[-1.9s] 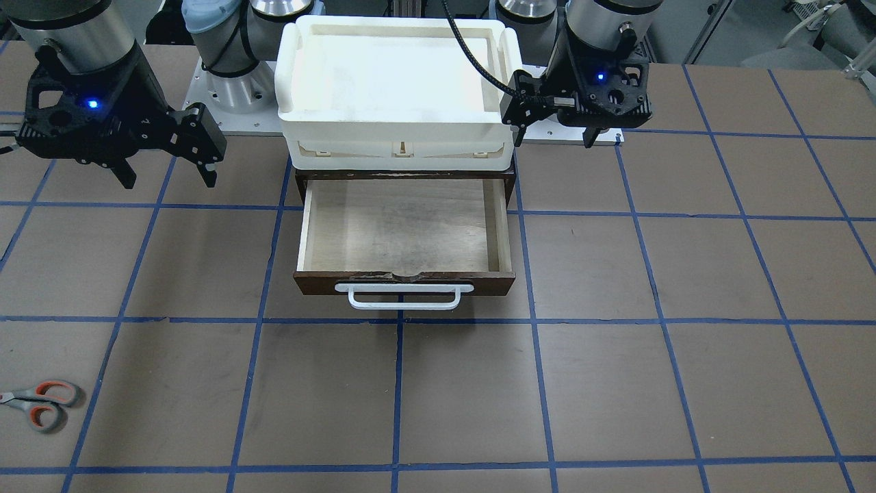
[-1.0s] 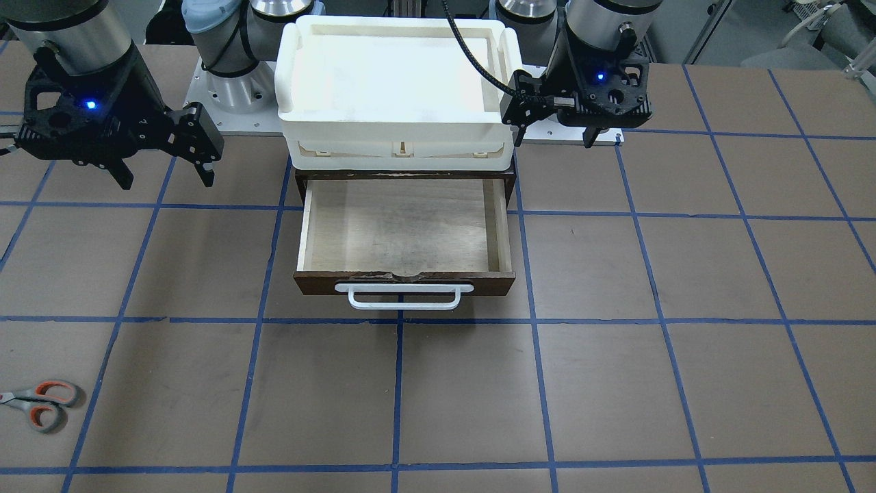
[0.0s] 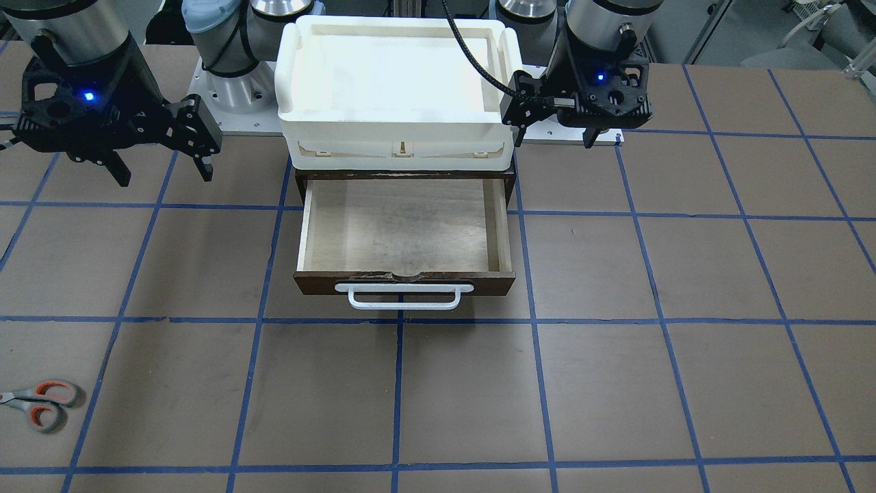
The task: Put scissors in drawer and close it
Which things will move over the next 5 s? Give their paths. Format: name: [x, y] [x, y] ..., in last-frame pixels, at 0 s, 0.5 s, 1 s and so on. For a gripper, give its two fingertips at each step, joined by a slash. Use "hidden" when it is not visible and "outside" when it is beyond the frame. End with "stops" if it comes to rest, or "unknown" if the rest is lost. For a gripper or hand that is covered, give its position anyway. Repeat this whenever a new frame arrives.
robot's right gripper: [206, 177]/[131, 181] [183, 183]/[105, 198] [101, 207]/[24, 242] [23, 259]/outside [5, 316]/outside [15, 341]/outside [16, 362]/outside [22, 372]/outside [25, 373]/[3, 426] [28, 373]/[8, 422] [19, 383]/[11, 403]

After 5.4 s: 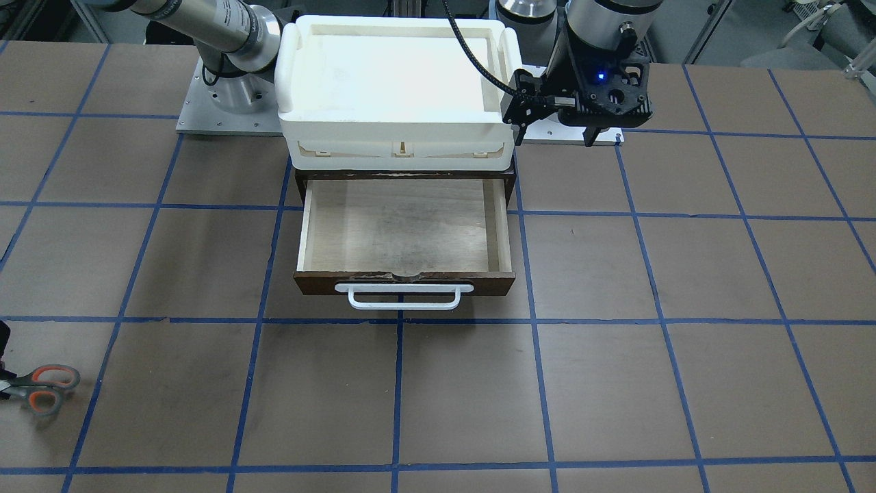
orange-handled scissors: [25, 388] [88, 346] [151, 305] [222, 267] [316, 243] [390, 227] [409, 229] [412, 235] [413, 250] stops
robot's right gripper: [11, 380]/[5, 397] [13, 354]/[7, 372] [91, 291]/[86, 310] [222, 253]/[221, 271] [338, 220]/[338, 236] [375, 217]/[376, 232] [400, 219]/[401, 234] [404, 221]/[405, 236] [406, 207]/[406, 247] [384, 201]/[340, 243] [326, 182]/[256, 202]

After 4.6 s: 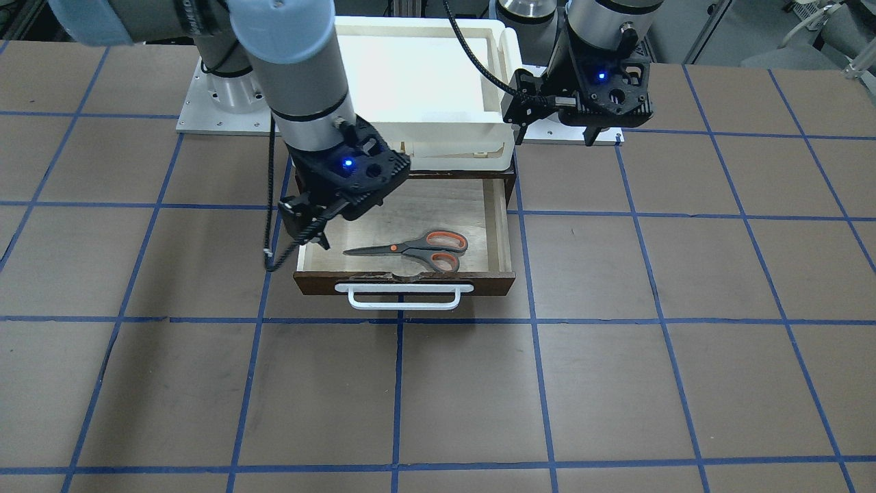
orange-handled scissors: [413, 251] [413, 251] [413, 251] [413, 251] [413, 251] [413, 251] [413, 251] [413, 251] [413, 238] [413, 213] hidden
wooden drawer with white handle: [404, 238] [404, 238] [404, 238] [404, 238] [404, 238] [404, 238] [404, 238] [404, 238] [404, 228] [405, 209] [405, 197]
robot's left gripper: [585, 138]/[520, 138] [585, 138]/[520, 138] [585, 138]/[519, 138] [584, 138]/[519, 138] [582, 165]/[517, 167] [550, 255]/[485, 263] [490, 335]/[427, 345] [450, 342]/[394, 348] [441, 307]/[386, 310] [440, 262]/[387, 262] [442, 216]/[390, 215]
robot's right gripper: [373, 202]/[324, 241] [322, 177]/[252, 196] [287, 174]/[213, 181] [264, 162]/[191, 164] [250, 162]/[176, 161] [243, 160]/[168, 158] [242, 156]/[166, 154] [246, 150]/[172, 148] stops

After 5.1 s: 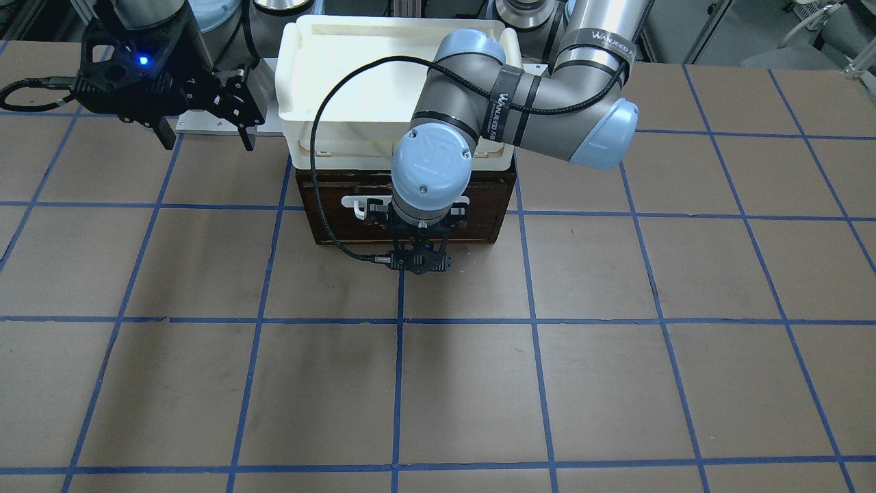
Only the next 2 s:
robot's left gripper: [444, 206]/[392, 205] [448, 203]/[396, 202] [449, 222]/[390, 217] [507, 165]/[441, 159] [575, 128]/[510, 127]

